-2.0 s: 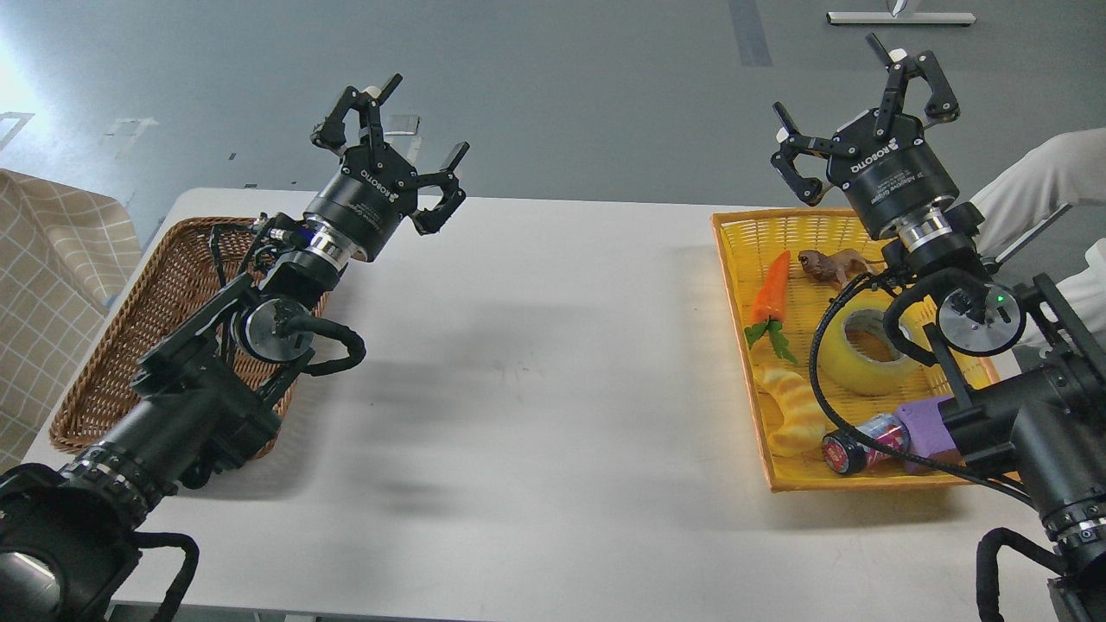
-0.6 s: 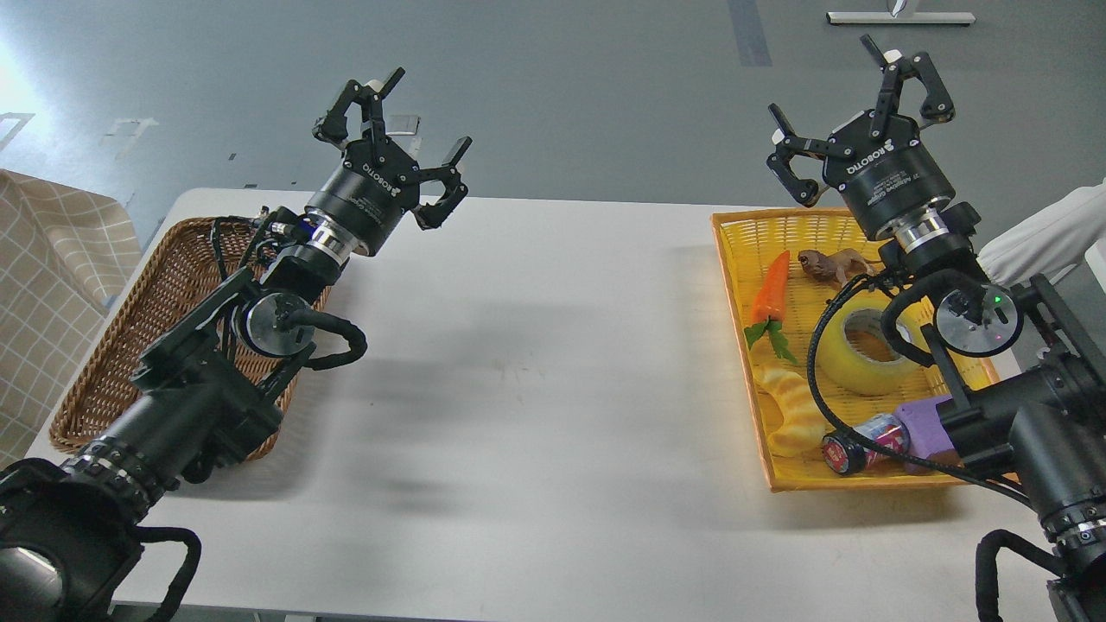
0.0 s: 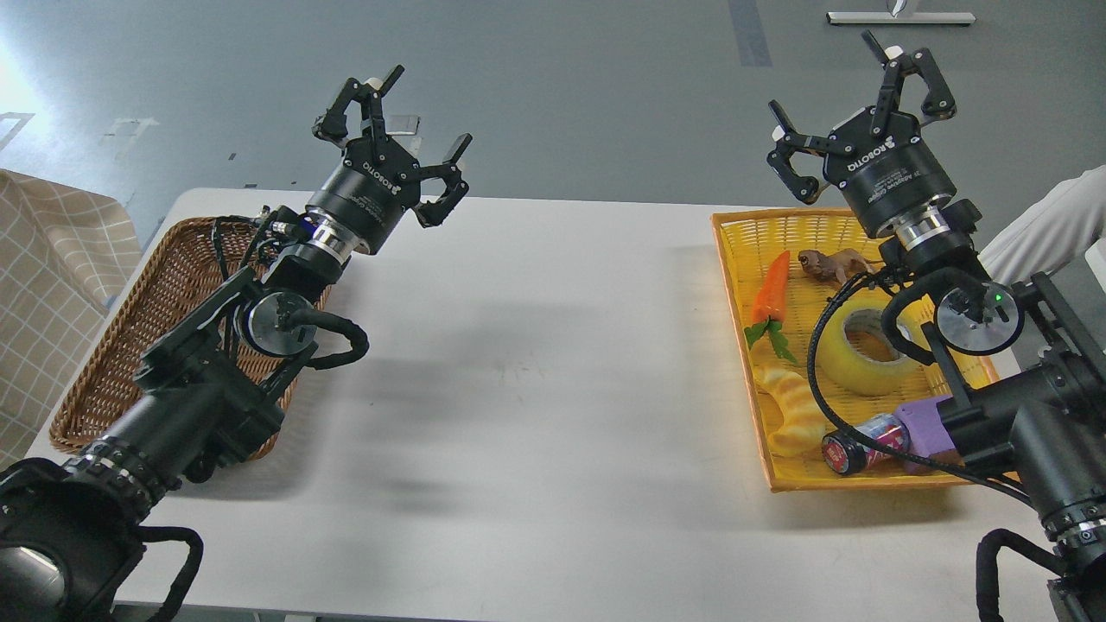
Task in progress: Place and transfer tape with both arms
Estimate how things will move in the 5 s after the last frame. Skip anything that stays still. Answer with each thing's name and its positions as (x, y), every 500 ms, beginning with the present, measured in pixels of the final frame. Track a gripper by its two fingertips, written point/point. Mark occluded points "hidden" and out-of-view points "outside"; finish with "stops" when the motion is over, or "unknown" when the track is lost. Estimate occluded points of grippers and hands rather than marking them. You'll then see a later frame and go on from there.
robot's right gripper: (868, 35)/(781, 97) (867, 36)/(781, 97) (867, 37)/(780, 99) (855, 30)/(771, 96) (839, 41)/(763, 112) (824, 60)/(782, 144) (813, 55)/(797, 139) (823, 113)/(842, 175) (852, 198)/(909, 223) (878, 253)/(949, 255) (889, 295)/(961, 288)

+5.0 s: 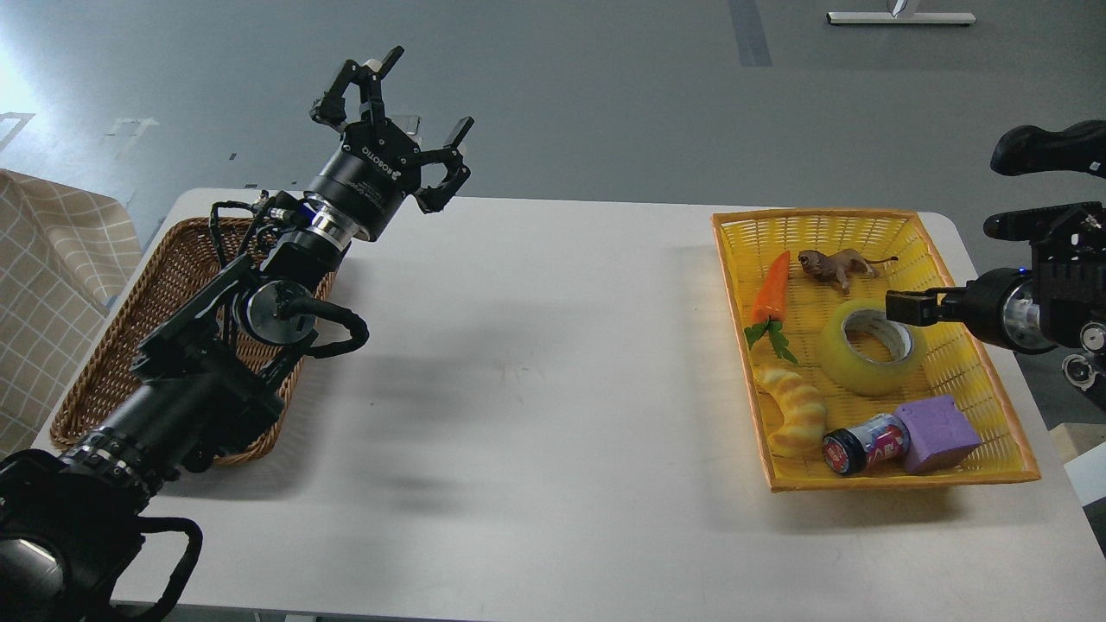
yellow tape roll: (869, 346) (869, 346) (867, 346) (862, 346) (854, 344) (860, 310) (830, 217) (682, 203) (568, 271) (548, 326) (572, 344)
robot's left gripper: (397, 53)/(462, 116) (397, 51)/(462, 115) (396, 52)/(461, 115) (392, 53)/(457, 116) (386, 48)/(452, 111) (386, 45)/(452, 108) (395, 31)/(462, 97) stops
robot's right gripper: (889, 296)/(961, 289) (881, 325)/(950, 319) (878, 336)/(928, 332) (869, 341)/(899, 339) (880, 344)/(886, 344) (885, 312)/(892, 311) (870, 209)/(877, 207) (700, 186)/(707, 184) (587, 256)/(594, 253) (560, 312)/(572, 306) (590, 332)/(603, 325)

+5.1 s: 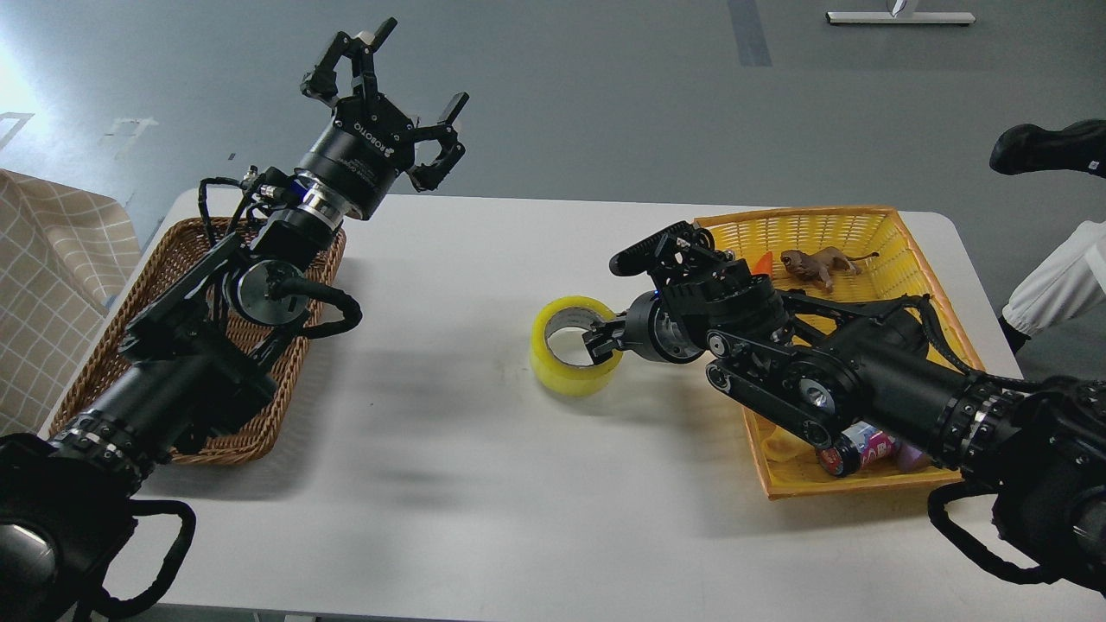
robot's left gripper: (390, 25)/(457, 91) (391, 27)/(458, 93) (391, 29)/(458, 95) (391, 29)/(458, 95) (388, 28)/(455, 94) (391, 30)/(457, 96) (397, 29)/(463, 95) (392, 30)/(457, 96) (444, 36)/(485, 110) (542, 76)/(528, 129) (591, 165)/(542, 168)
robot's right gripper: (591, 335)/(607, 327) (596, 339)/(614, 330) (589, 342)/(630, 321) (556, 301)/(612, 276) (641, 169)/(706, 158) outside/(833, 55) outside/(858, 18) (995, 24)/(889, 88) (980, 91)/(883, 148) (985, 138)/(893, 192) (987, 142)/(894, 195)

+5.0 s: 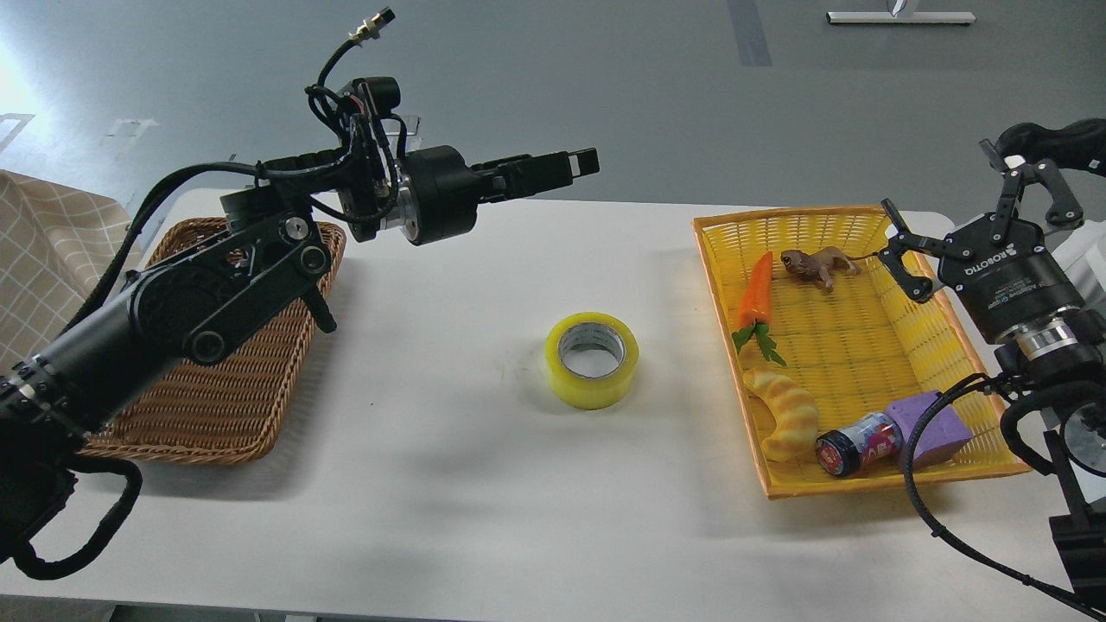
yellow tape roll: (591, 359) (591, 359) (591, 359) (591, 359) (591, 359) (591, 359) (598, 348) (606, 336) (561, 295) (422, 261) (283, 227)
robot's left gripper: (593, 158)/(546, 166) (589, 248)/(533, 217) (605, 294)/(552, 253) (600, 319)/(547, 278) (605, 339)/(554, 300) (594, 343)/(549, 310) (579, 344)/(551, 325) (567, 338)/(567, 338) (575, 246)/(575, 246) (428, 173)/(428, 173) (253, 184)/(253, 184)
robot's right gripper: (987, 142)/(894, 195) (988, 144)/(896, 197) (987, 147)/(895, 199) (985, 149)/(894, 201) (985, 153)/(894, 204) (983, 157)/(893, 208) (982, 159)/(893, 210) (983, 166)/(894, 216) (984, 158)/(893, 209) stops

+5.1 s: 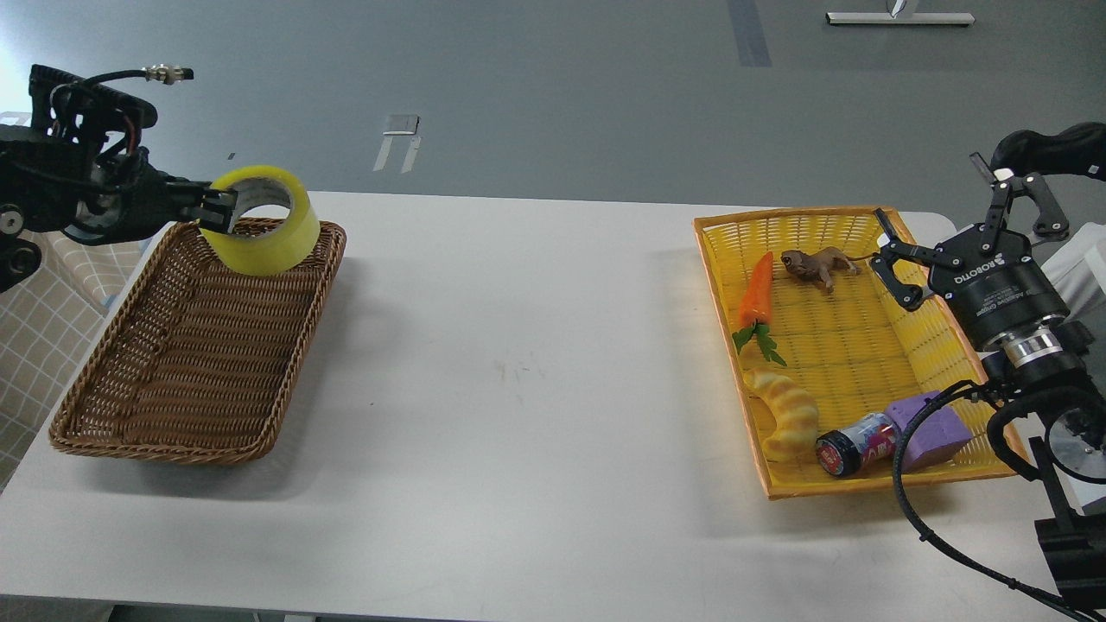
yellow tape roll: (259, 221) (233, 275) (224, 320) (218, 335) (214, 342) stops
robot's left gripper: (235, 192)/(235, 192) (192, 277)/(192, 277) (189, 297)/(189, 297) (186, 309)/(186, 309) (177, 326)/(177, 326) (201, 323)/(155, 317) (219, 246)/(162, 245) (325, 58)/(292, 106) outside/(425, 0) outside outside/(480, 26)
robot's right gripper: (978, 155)/(888, 205) (975, 156)/(885, 206) (967, 161)/(879, 210) (960, 163)/(873, 212) (961, 165)/(873, 214) (960, 167)/(873, 216) (960, 166)/(873, 215) (967, 139)/(878, 190) (985, 67)/(889, 124) (993, 11)/(890, 75) outside/(829, 70)

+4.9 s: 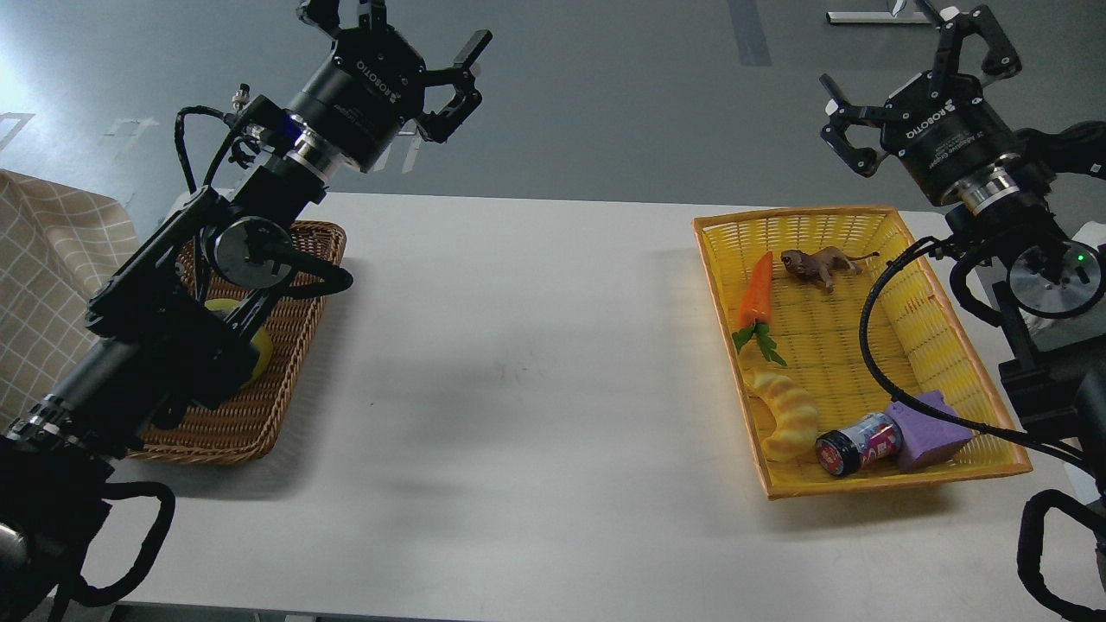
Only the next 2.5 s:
robot's left gripper: outside/(478, 27) outside/(481, 34) outside/(486, 70) (437, 1)/(504, 75) stops
robot's right gripper: outside/(835, 67) (882, 4)/(801, 76) (834, 17)/(757, 86) (817, 28)/(742, 95) stops

